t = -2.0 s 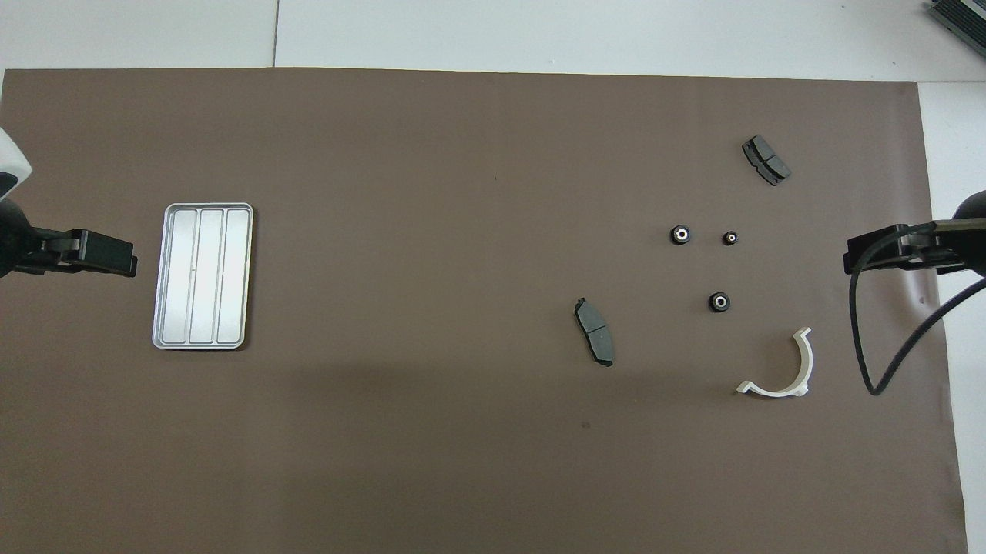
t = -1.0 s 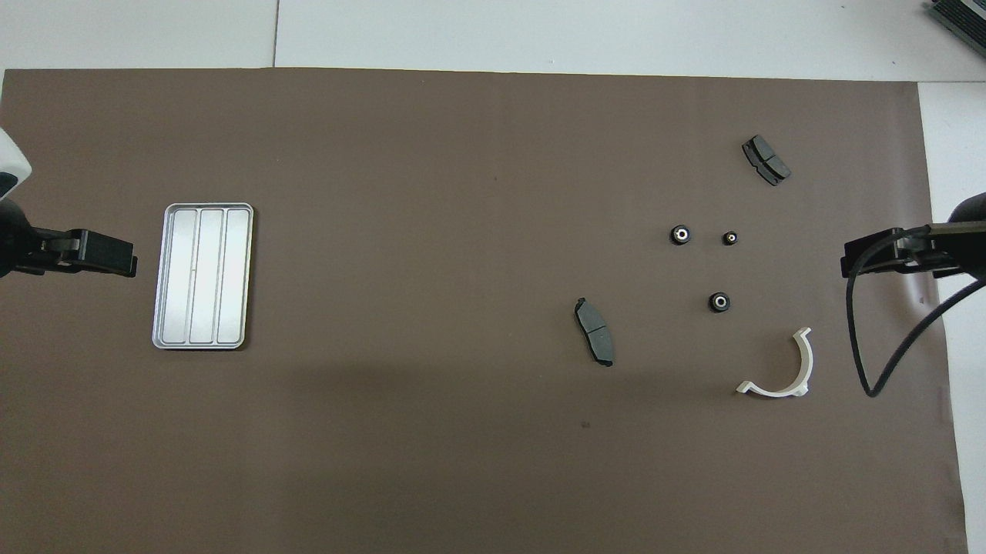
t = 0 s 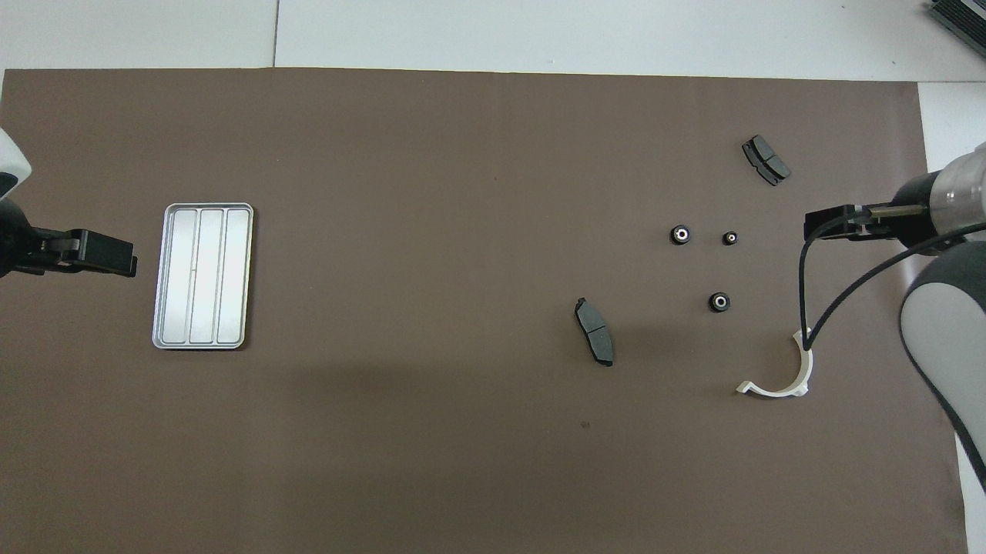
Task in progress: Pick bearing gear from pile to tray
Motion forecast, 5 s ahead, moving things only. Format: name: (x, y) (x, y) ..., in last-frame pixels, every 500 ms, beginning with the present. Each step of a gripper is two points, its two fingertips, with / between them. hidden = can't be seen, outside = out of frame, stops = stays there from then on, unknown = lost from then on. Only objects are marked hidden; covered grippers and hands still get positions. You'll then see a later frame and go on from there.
robot's right gripper: (886, 228)/(809, 229) (826, 204)/(763, 210) (780, 207)/(725, 212) (762, 224)/(710, 229) (754, 230)/(713, 234) (750, 239)/(715, 242) (745, 241)/(718, 243) (738, 242)/(725, 243) (750, 226)/(736, 227) (693, 218)/(678, 217) (570, 240)/(556, 238)

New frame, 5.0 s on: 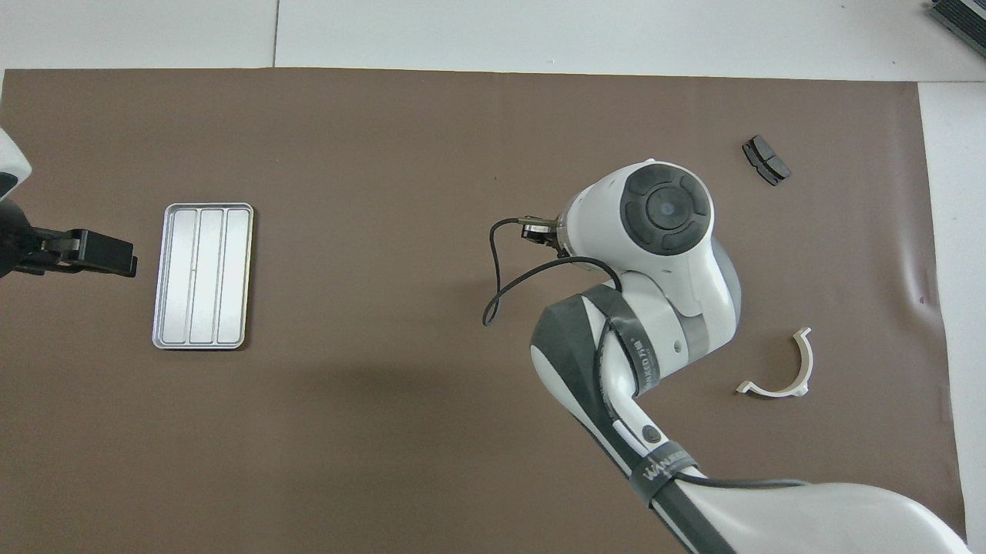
robot's right gripper: (568, 241)/(553, 238) (470, 283)/(457, 279) (459, 291)/(446, 287) (481, 296)/(431, 282) (554, 249)/(498, 235) (697, 213)/(636, 213) (752, 237)/(698, 252) (747, 274)/(698, 293) (755, 286)/(707, 307) (748, 293)/(703, 311) (744, 296)/(705, 312)

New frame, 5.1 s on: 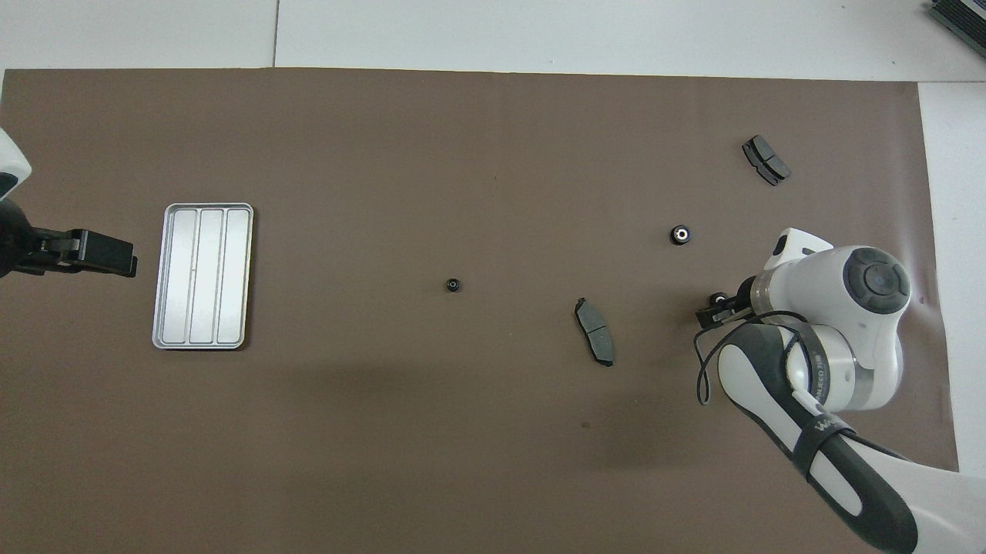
black bearing gear with silver centre: (719, 302) (719, 302) (719, 302) (720, 294) (730, 269) hidden hidden hidden hidden hidden hidden
robot's left gripper: (121, 264)/(33, 263) (121, 264)/(33, 263) (125, 263)/(37, 262) (214, 261)/(130, 261) (366, 270)/(295, 279) (428, 260)/(367, 270) (458, 246)/(401, 258) (466, 254)/(413, 265) (465, 263)/(413, 274) (467, 269)/(415, 279) (467, 276)/(422, 284)
robot's right gripper: (743, 297)/(705, 313) (738, 298)/(706, 311) (730, 301)/(713, 308) (729, 300)/(711, 306) (742, 270)/(723, 274) (747, 244)/(726, 246) (692, 246)/(670, 245) (647, 254)/(626, 253) (633, 258)/(612, 257) stops

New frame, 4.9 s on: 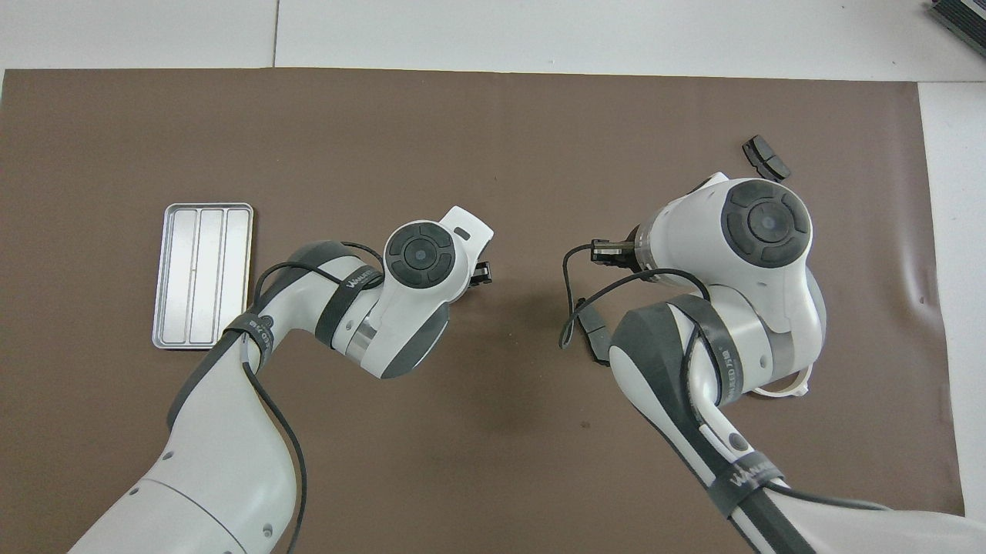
small black bearing gear: hidden hidden hidden hidden (262, 240) (212, 256) (209, 266) (210, 268) hidden (210, 268) (210, 268)
robot's left gripper: (469, 275)/(420, 284) (458, 276)/(431, 280) (451, 276)/(438, 278) (383, 246)/(370, 249) (271, 237)/(257, 237) (207, 253)/(194, 250) (215, 254)/(191, 249) (262, 251)/(221, 247) (395, 252)/(353, 260) (465, 267)/(427, 279) (480, 275)/(444, 286)
robot's right gripper: (633, 259)/(612, 257) (633, 260)/(611, 258) (633, 260)/(611, 258) (620, 256)/(599, 254) (517, 284)/(497, 281) (487, 304)/(468, 300) (506, 301)/(455, 287) (606, 244)/(550, 233) (694, 217)/(637, 219) (707, 229)/(655, 235) (706, 240)/(655, 246)

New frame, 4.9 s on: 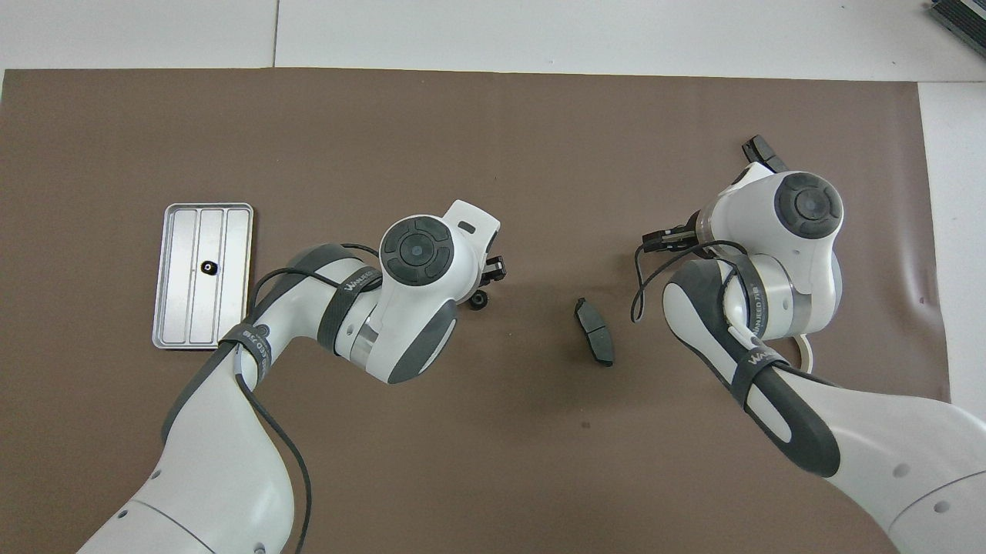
black bearing gear with silver centre: (478, 299) hidden hidden hidden hidden hidden hidden (226, 232) (174, 253) (174, 265) (174, 265)
robot's left gripper: (481, 274)/(444, 285) (491, 285)/(455, 295) (493, 290)/(460, 298) (491, 294)/(461, 302) (485, 287)/(466, 293) (483, 286)/(464, 291) (416, 234)/(396, 240) (235, 225)/(213, 224) (175, 246)/(151, 242) (190, 247)/(141, 237) (279, 239)/(228, 238)
robot's right gripper: (706, 237)/(655, 243) (710, 239)/(661, 246) (703, 240)/(665, 246) (700, 241)/(667, 245) (699, 237)/(666, 242) (691, 238)/(674, 241) (692, 236)/(674, 237) (659, 233)/(640, 229) (584, 251)/(564, 250) (498, 285)/(479, 285) (498, 296)/(480, 297)

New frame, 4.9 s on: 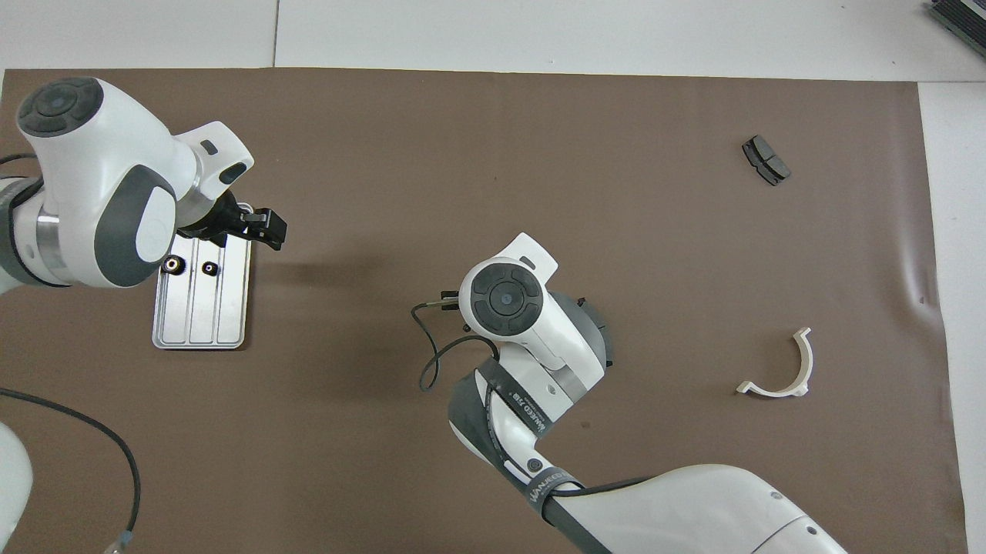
robot's left gripper: (272, 239)/(221, 237) (324, 237)/(274, 244) (390, 247)/(346, 256) (460, 268)/(418, 280) (487, 277)/(445, 289) (489, 266)/(446, 279) (468, 262)/(426, 275) (468, 259)/(425, 271) (476, 259)/(434, 272) (497, 267)/(456, 280) (505, 270)/(465, 282)
robot's right gripper: (496, 296)/(477, 297) (514, 295)/(469, 297) (603, 233)/(544, 225) (690, 207)/(626, 198) (787, 212)/(714, 203) (903, 244)/(819, 235) (971, 266)/(882, 256) (962, 268)/(873, 260) stops

